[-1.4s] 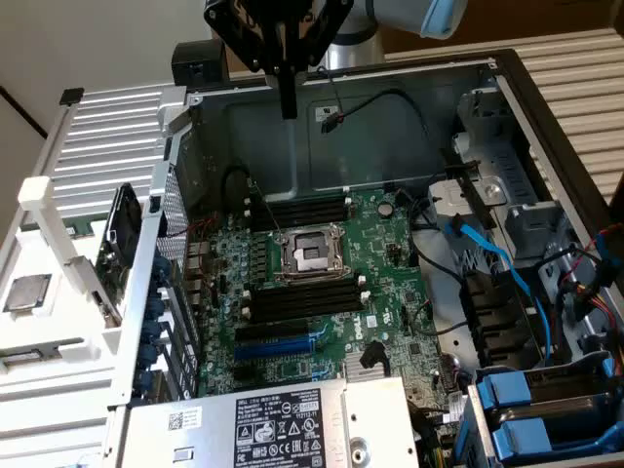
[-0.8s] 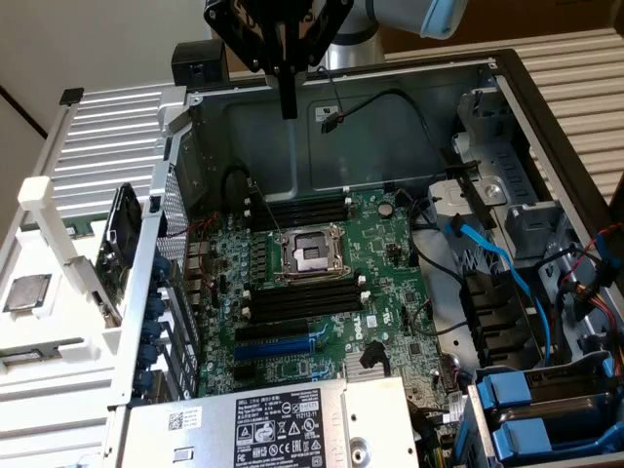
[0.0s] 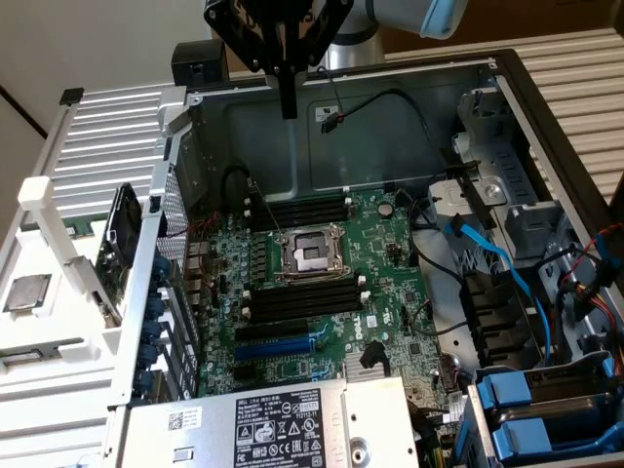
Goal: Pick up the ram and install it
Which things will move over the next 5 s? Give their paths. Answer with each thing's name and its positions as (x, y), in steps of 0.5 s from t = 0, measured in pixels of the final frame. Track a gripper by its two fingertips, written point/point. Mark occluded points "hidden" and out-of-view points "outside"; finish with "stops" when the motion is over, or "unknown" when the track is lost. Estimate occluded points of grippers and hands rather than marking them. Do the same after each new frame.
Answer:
black two-finger gripper: (286, 118)/(293, 117) (264, 121)/(272, 120) (243, 124)/(250, 123) (214, 127)/(220, 126) (184, 131)/(191, 130) (153, 134)/(160, 133) (125, 138)/(133, 137) (107, 140)/(114, 139) (96, 142)/(103, 141) (72, 145)/(80, 144) (53, 148)/(61, 147)

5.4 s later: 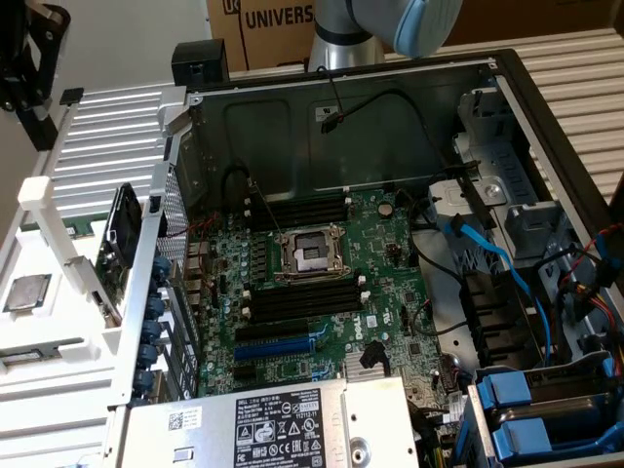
black two-finger gripper: (42, 149)/(50, 148) (34, 150)/(42, 148) (31, 150)/(39, 148) (30, 149)/(38, 147) (26, 150)/(34, 147) (19, 152)/(26, 149) (9, 155)/(17, 151) (3, 157)/(9, 154) (0, 159)/(4, 155) outside outside

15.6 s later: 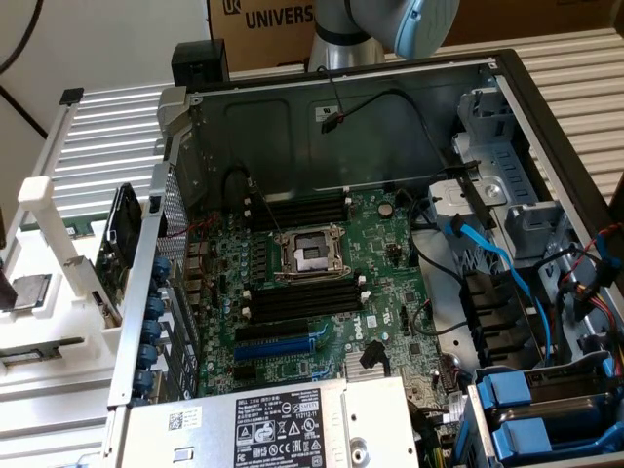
black two-finger gripper: (5, 307)/(8, 299) (9, 316)/(12, 308) (13, 324)/(15, 316) (16, 330)/(19, 322) (17, 332)/(20, 325) stops

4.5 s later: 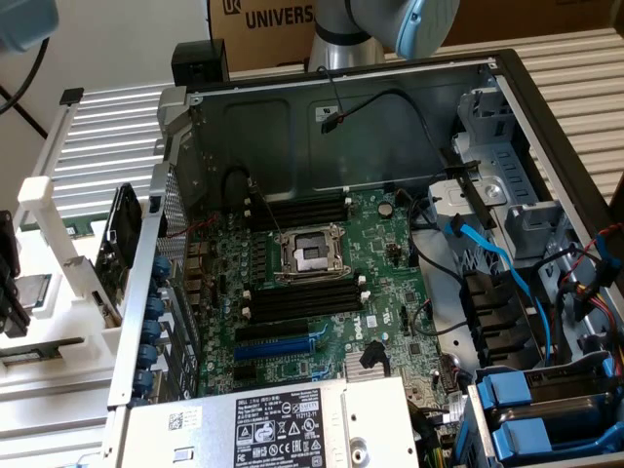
black two-finger gripper: (17, 336)/(20, 324) (17, 337)/(20, 324) (16, 338)/(20, 325) (16, 341)/(19, 328) (16, 343)/(20, 331) (17, 345)/(21, 332) (18, 346)/(22, 334) (19, 348)/(23, 336) (19, 350)/(23, 338) stops

